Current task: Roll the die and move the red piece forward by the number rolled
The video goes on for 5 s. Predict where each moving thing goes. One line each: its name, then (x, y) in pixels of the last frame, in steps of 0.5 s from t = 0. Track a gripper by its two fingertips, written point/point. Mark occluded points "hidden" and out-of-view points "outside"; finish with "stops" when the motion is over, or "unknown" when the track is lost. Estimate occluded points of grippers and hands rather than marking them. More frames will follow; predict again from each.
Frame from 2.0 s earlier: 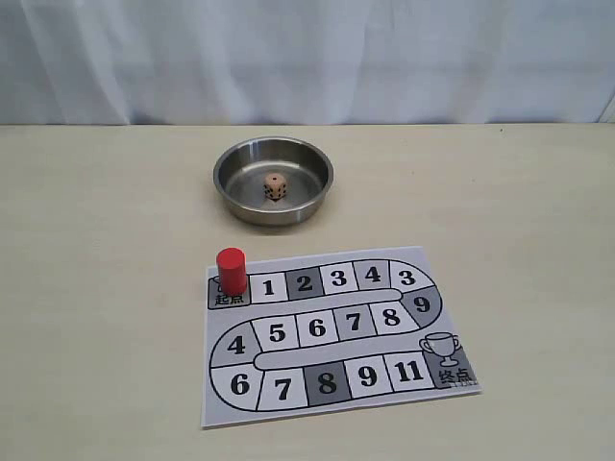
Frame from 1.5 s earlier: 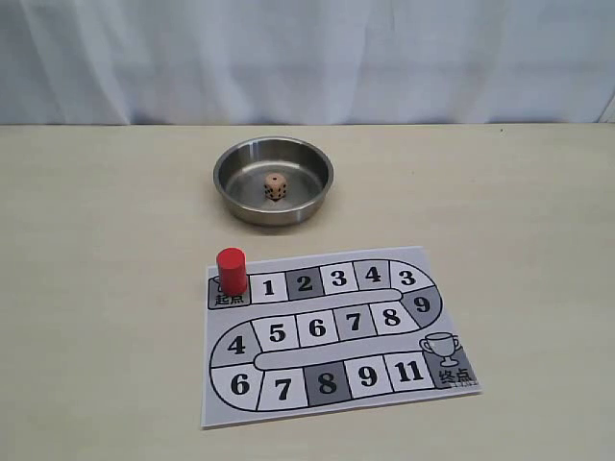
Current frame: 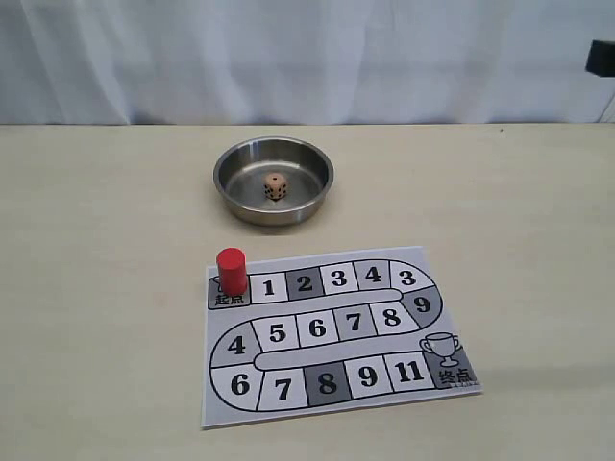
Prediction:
wooden die: (276, 186) (276, 186) (276, 186) (276, 186) hidden hidden hidden hidden hidden hidden (352, 170)
robot's right gripper: outside (452, 112)/(456, 111) (380, 138)/(393, 135) (313, 152)/(347, 143) (267, 163)/(302, 148) (258, 176)/(291, 164) (258, 188)/(292, 177) (262, 188)/(289, 179) (267, 191)/(288, 184) (269, 173)/(291, 166) (311, 166)/(335, 157)

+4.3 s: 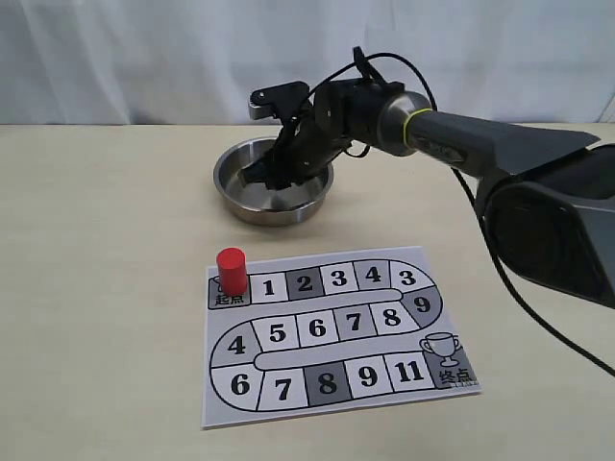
wooden die: hidden (297, 154) (436, 194) (575, 233) (526, 260) (478, 286) stops
robot's right gripper: (268, 184)/(289, 177) (285, 159)/(308, 151) (426, 178)/(453, 173) (558, 232)/(588, 230) (510, 268)/(547, 268) (457, 239)/(505, 244) (467, 250)/(515, 251) (456, 248)/(496, 239) (506, 283)/(509, 282) (499, 298)/(502, 297) (498, 296)/(502, 295)

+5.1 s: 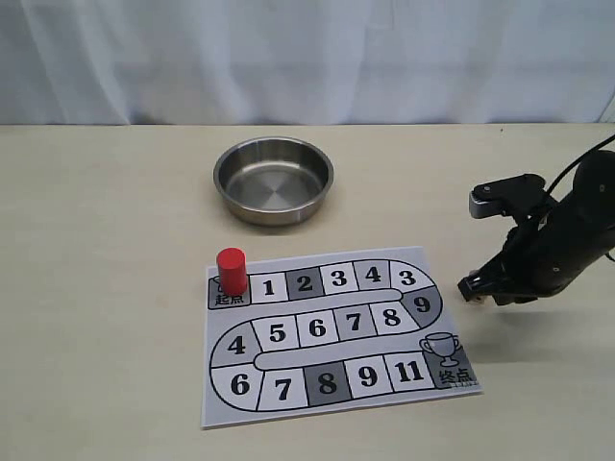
red cylindrical game piece: (232, 271) (232, 271) (232, 271) (232, 271) (232, 271) (232, 271) (233, 269) (233, 263) (233, 263) (247, 245) (270, 235)
robot's right gripper: (499, 296)/(502, 296) (451, 270)/(454, 269) (321, 271)/(356, 249) (245, 262)/(293, 244) (203, 272)/(252, 251) (203, 273)/(250, 249) (213, 267)/(240, 253) (209, 256)/(237, 242) (211, 268)/(239, 253) (220, 242)/(248, 225) (246, 234)/(274, 221)

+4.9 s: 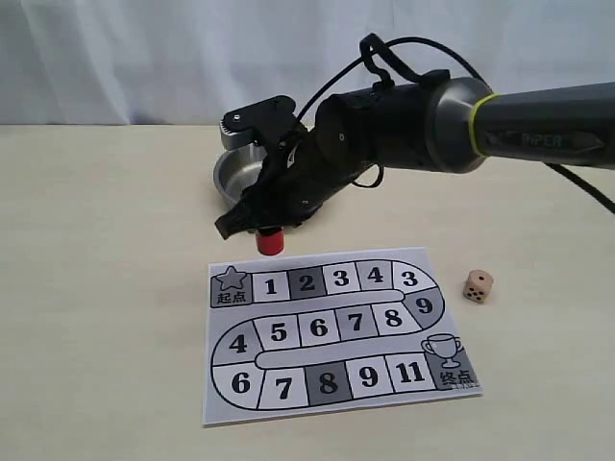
red cylindrical game piece: (270, 232) (270, 246) (270, 259) (270, 267) stops
robot's right gripper: (245, 227)/(273, 213) (251, 264)/(279, 252) (251, 265)/(279, 253) (250, 272)/(284, 258) (240, 252)/(283, 236) (296, 260)/(301, 257) (449, 266)/(452, 265) (520, 273)/(523, 273) (550, 236)/(554, 236) outside outside

